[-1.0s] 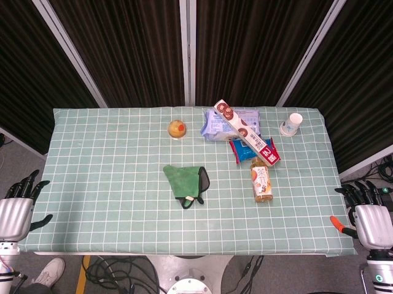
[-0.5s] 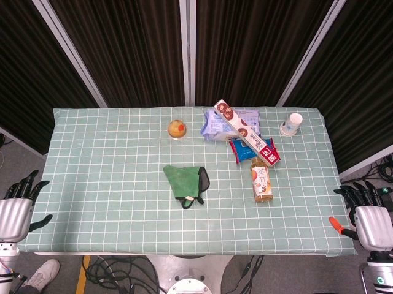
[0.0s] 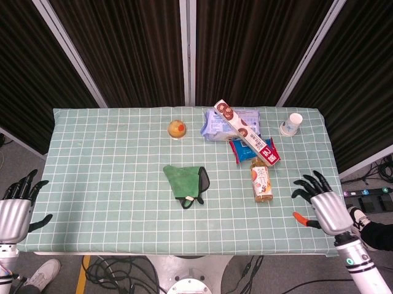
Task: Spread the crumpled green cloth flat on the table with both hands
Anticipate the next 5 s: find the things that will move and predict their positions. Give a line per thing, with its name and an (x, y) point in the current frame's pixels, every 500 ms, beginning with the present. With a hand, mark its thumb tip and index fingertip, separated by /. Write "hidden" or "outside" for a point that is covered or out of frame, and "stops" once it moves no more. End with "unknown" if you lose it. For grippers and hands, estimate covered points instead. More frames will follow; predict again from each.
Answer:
green cloth: (187, 183) (187, 183) (187, 183) (187, 183) (186, 182) (185, 176) (183, 172) (169, 172) (166, 174) (169, 175) (170, 165)
left hand: (52, 215)/(48, 181) (53, 214)/(49, 181) (53, 214)/(49, 181) (51, 214)/(47, 180) (57, 210)/(53, 177) (89, 200)/(86, 166) (126, 196)/(124, 165) (144, 192)/(142, 165) (147, 193)/(144, 173) (140, 188)/(138, 178) (136, 168)/(135, 161)
right hand: (294, 214)/(292, 197) (241, 208)/(235, 192) (210, 202)/(202, 188) (195, 200)/(190, 190) (191, 195)/(188, 188) (181, 177)/(178, 170) (174, 159)/(171, 152) (169, 152)/(166, 145) (168, 160)/(165, 153) (180, 166)/(179, 159) (190, 160)/(188, 153)

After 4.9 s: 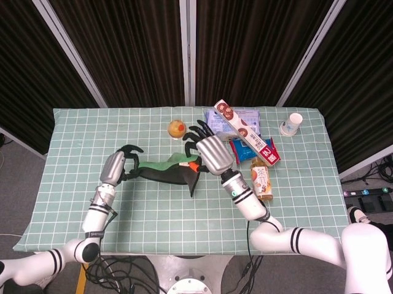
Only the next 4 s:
green cloth: (171, 171) (166, 143) (167, 161) (172, 175) (175, 186) (177, 191) stops
left hand: (138, 175)/(136, 168) (130, 140)/(128, 134) (132, 172)/(131, 165) (136, 198)/(136, 192) (137, 217)/(140, 195) (147, 219)/(147, 189) (124, 199)/(126, 169) (87, 201)/(84, 170) (63, 206)/(56, 174)
right hand: (190, 164)/(188, 156) (189, 146)/(188, 138) (193, 174)/(190, 168) (199, 199)/(196, 193) (205, 211)/(202, 206) (207, 227)/(198, 206) (233, 199)/(222, 179) (286, 199)/(283, 177) (322, 203)/(325, 180)

